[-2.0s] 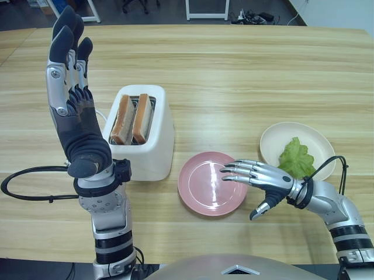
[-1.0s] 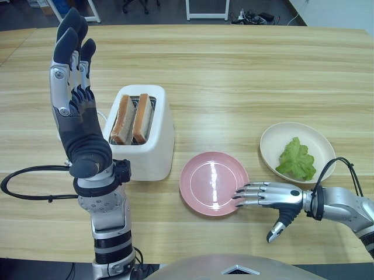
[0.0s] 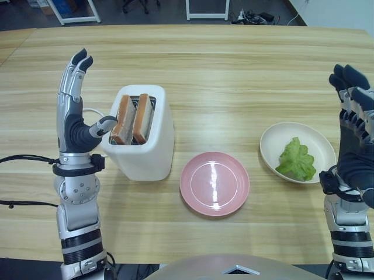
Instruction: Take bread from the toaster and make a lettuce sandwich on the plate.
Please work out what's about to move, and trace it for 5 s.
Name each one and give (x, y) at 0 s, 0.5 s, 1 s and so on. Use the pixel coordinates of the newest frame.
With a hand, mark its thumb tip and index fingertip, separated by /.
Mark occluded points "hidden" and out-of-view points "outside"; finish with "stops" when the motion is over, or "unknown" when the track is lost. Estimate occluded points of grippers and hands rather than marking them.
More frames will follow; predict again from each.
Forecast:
slice of white bread: (125, 124) (125, 124) (124, 122) (118, 111) (116, 78) (208, 131) (221, 171) (219, 177) stops
left robot hand: (116, 120)/(84, 50) (128, 141)/(102, 98) (126, 133)/(108, 101) (113, 114)/(104, 98) (97, 84)/(87, 71) (199, 132)/(196, 116) (211, 185)/(217, 174) (214, 204)/(226, 149) (178, 194)/(172, 112) (143, 183)/(118, 75) (123, 176)/(87, 52)
right robot hand: (370, 200)/(354, 90) (372, 208)/(355, 100) (373, 210)/(356, 104) (373, 210)/(358, 104) (372, 207)/(356, 102) (373, 191)/(368, 87) (373, 195)/(367, 89) (373, 192)/(366, 88) (347, 188)/(339, 112) (320, 184)/(311, 136) (308, 175)/(298, 147)

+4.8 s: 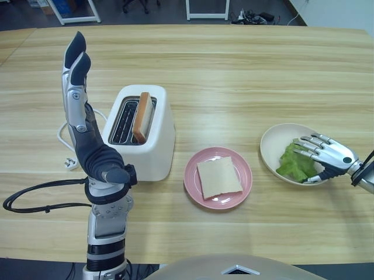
slice of white bread: (219, 177) (219, 177) (219, 177) (219, 177) (220, 181) (221, 190) stops
slice of white bread: (144, 122) (144, 122) (144, 122) (144, 122) (144, 122) (144, 122) (144, 122) (145, 122) (146, 119) (148, 114) (156, 88)
green lettuce leaf: (297, 162) (302, 152) (291, 146) (229, 162) (217, 181) (217, 184) stops
pink plate: (218, 178) (218, 178) (218, 178) (218, 178) (219, 182) (221, 190) stops
cream plate: (298, 154) (302, 149) (306, 145) stops
white toaster: (141, 133) (141, 133) (141, 133) (141, 133) (141, 133) (141, 133) (141, 133) (141, 133) (144, 132) (149, 131) (150, 131)
left robot hand: (122, 177)/(85, 52) (125, 175)/(90, 52) (129, 173)/(96, 51) (135, 168)/(104, 49) (140, 171)/(110, 54) (139, 173)/(109, 54) (141, 146)/(113, 71) (148, 133)/(120, 90) (151, 132)/(126, 98) (146, 118)/(134, 104) (145, 94)/(133, 80)
right robot hand: (304, 181)/(294, 150) (312, 165)/(304, 142) (304, 154)/(296, 138) (243, 164)/(232, 152) (229, 182)/(216, 168) (240, 198)/(216, 164) outside outside (351, 192)/(367, 79) (329, 189)/(350, 88) (320, 187)/(338, 90)

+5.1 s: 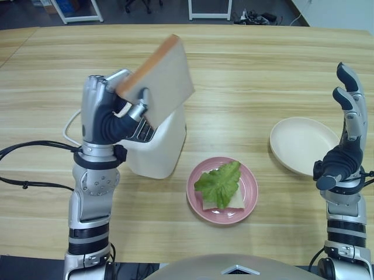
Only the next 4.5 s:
slice of white bread: (221, 190) (221, 190) (221, 190) (224, 194) (223, 197) (222, 197) (222, 196) (223, 189) (226, 172) (229, 156)
slice of white bread: (158, 82) (223, 164) (225, 173) (228, 183) (226, 191) (224, 191) (223, 189) (224, 182) (228, 166) (231, 150)
green lettuce leaf: (218, 184) (218, 184) (218, 184) (221, 190) (219, 194) (218, 194) (218, 194) (219, 186) (222, 170) (225, 153)
pink plate: (221, 190) (221, 190) (221, 190) (224, 194) (223, 198) (222, 198) (222, 197) (223, 189) (226, 173) (230, 156)
left robot hand: (145, 89)/(132, 74) (215, 171)/(217, 156) (215, 186)/(218, 171) (217, 199)/(221, 186) (214, 210)/(226, 184) (203, 216)/(213, 195) (190, 222)/(196, 209) (176, 220)/(183, 197) (157, 206)/(176, 145) (139, 192)/(169, 93)
right robot hand: (318, 186)/(335, 90) (300, 176)/(297, 97) (277, 201)/(250, 153) (269, 219)/(234, 182) (269, 225)/(231, 195) (271, 231)/(243, 209) (273, 238)/(260, 225) (288, 230)/(280, 205) (321, 200)/(303, 133) (354, 171)/(327, 61)

